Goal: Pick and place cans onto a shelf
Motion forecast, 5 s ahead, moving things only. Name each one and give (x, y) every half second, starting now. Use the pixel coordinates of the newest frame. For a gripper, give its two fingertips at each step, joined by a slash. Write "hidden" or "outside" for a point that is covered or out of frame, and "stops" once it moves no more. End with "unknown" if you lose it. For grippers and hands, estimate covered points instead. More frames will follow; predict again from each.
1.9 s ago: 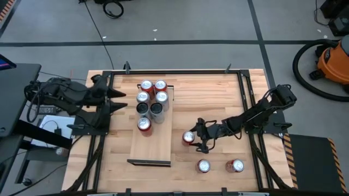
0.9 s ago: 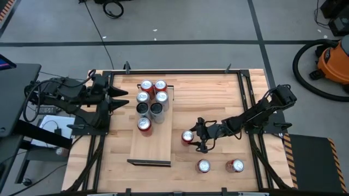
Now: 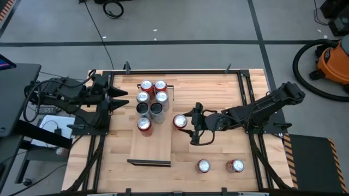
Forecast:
red soda can: (179, 122) (164, 128) (162, 128) stops
robot's left gripper: (128, 93)/(129, 102) (128, 93)/(129, 102) (128, 93)/(129, 102) (128, 93)/(129, 102) (128, 94)/(129, 102) (131, 110)/(131, 119) (138, 126)/(138, 137) (143, 125)/(143, 137) (143, 123)/(142, 135) (142, 123)/(142, 134) (141, 120)/(141, 132)
robot's right gripper: (179, 128)/(181, 115) (163, 133)/(166, 120) (161, 134)/(164, 121) (160, 134)/(163, 119) (159, 127)/(163, 111) (182, 133)/(183, 118) (188, 134)/(190, 120) (189, 137)/(191, 122) (199, 155)/(196, 140) (204, 175)/(198, 160) (203, 175)/(198, 160)

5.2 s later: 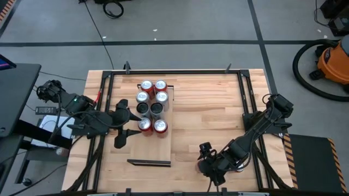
red soda can: (203, 166) (203, 166) (196, 155) (183, 143) (170, 141) (164, 143) (162, 143) (161, 143) (161, 143) (161, 143) (157, 143)
robot's left gripper: (141, 120)/(141, 132) (141, 120)/(141, 131) (141, 119)/(142, 131) (140, 117)/(141, 132) (140, 115)/(141, 130) (137, 113)/(137, 128) (137, 114)/(137, 129) stops
robot's right gripper: (204, 174)/(199, 159) (205, 174)/(200, 159) (199, 164)/(196, 151) (182, 147)/(181, 133) (172, 148)/(171, 133) (163, 154)/(163, 139) (160, 150)/(160, 134) (157, 150)/(157, 134) (156, 138)/(158, 122) (175, 147)/(175, 130) (171, 155)/(170, 142)

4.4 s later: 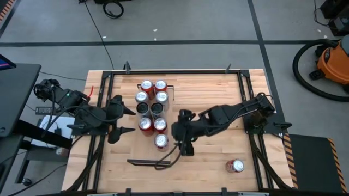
red soda can: (161, 143) (157, 143) (153, 143) (151, 143) (150, 143) (149, 144) (148, 144) (146, 143) stops
robot's left gripper: (135, 114)/(135, 129) (135, 114)/(135, 129) (134, 115)/(134, 130) (128, 112)/(128, 127) (125, 133)/(124, 147) (128, 143)/(127, 153) (138, 143)/(138, 151) (137, 139)/(139, 146) (134, 139)/(135, 146) (131, 137)/(132, 145) (128, 136)/(128, 143)
robot's right gripper: (173, 143)/(173, 126) (172, 155)/(171, 141) (165, 151)/(165, 143) (159, 147)/(159, 140) (160, 150)/(160, 143) (158, 151)/(159, 144) (156, 149)/(157, 143) (152, 150)/(154, 143) (153, 150)/(154, 143) (168, 152)/(168, 146) (203, 158)/(204, 150)

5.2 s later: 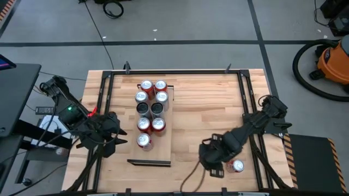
red soda can: (235, 166) hidden hidden (234, 166) (222, 161) (207, 155) hidden hidden hidden (192, 148) (191, 148)
robot's left gripper: (127, 134)/(127, 142) (127, 134)/(127, 141) (127, 135)/(127, 142) (127, 135)/(127, 142) (127, 135)/(127, 142) (127, 135)/(127, 142) (125, 138)/(125, 145) (124, 139)/(124, 146) (123, 136)/(124, 145) (122, 138)/(123, 147) (121, 140)/(121, 148)
robot's right gripper: (212, 165)/(213, 154) (225, 174)/(227, 159) (236, 174)/(239, 158) (233, 171)/(240, 158) (224, 170)/(227, 158) (204, 154)/(205, 142) (193, 155)/(192, 142) (195, 158)/(194, 145) (192, 152)/(194, 137) (197, 158)/(201, 143) (195, 159)/(200, 147)

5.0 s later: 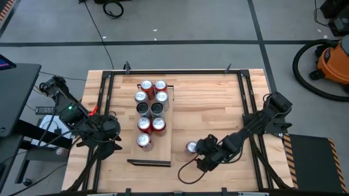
red soda can: (191, 148) (191, 147) (188, 145) (182, 143) (176, 140) (170, 143) (165, 144) (162, 142) stops
robot's left gripper: (121, 140)/(121, 148) (119, 132)/(121, 141) (119, 132)/(120, 141) (119, 132)/(120, 141) (121, 134)/(121, 143) (121, 134)/(121, 143) (121, 134)/(122, 143) (121, 134)/(122, 144) (122, 136)/(122, 145) (126, 123)/(127, 134) (119, 104)/(122, 112)
robot's right gripper: (195, 159)/(200, 147) (192, 154)/(197, 141) (187, 150)/(193, 137) (185, 153)/(188, 141) (174, 148)/(175, 133) (168, 150)/(167, 135) (163, 152)/(162, 137) (159, 150)/(159, 133) (155, 145)/(156, 127) (159, 134)/(161, 117) (165, 116)/(170, 101)

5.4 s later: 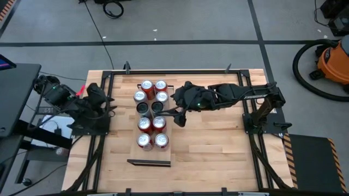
robot's left gripper: (115, 100)/(117, 107) (117, 99)/(120, 105) (117, 95)/(121, 100) (127, 91)/(131, 96) (133, 91)/(137, 96) (137, 94)/(141, 98) (127, 93)/(130, 97) (123, 93)/(124, 97) (125, 96)/(125, 99) (131, 100)/(131, 102) (133, 103)/(132, 105)
robot's right gripper: (166, 111)/(171, 97) (167, 108)/(173, 94) (168, 104)/(174, 91) (167, 104)/(174, 91) (167, 104)/(174, 91) (169, 104)/(176, 91) (184, 108)/(191, 97) (204, 105)/(210, 97) (212, 104)/(216, 98) (214, 107)/(216, 104) (217, 105)/(217, 104)

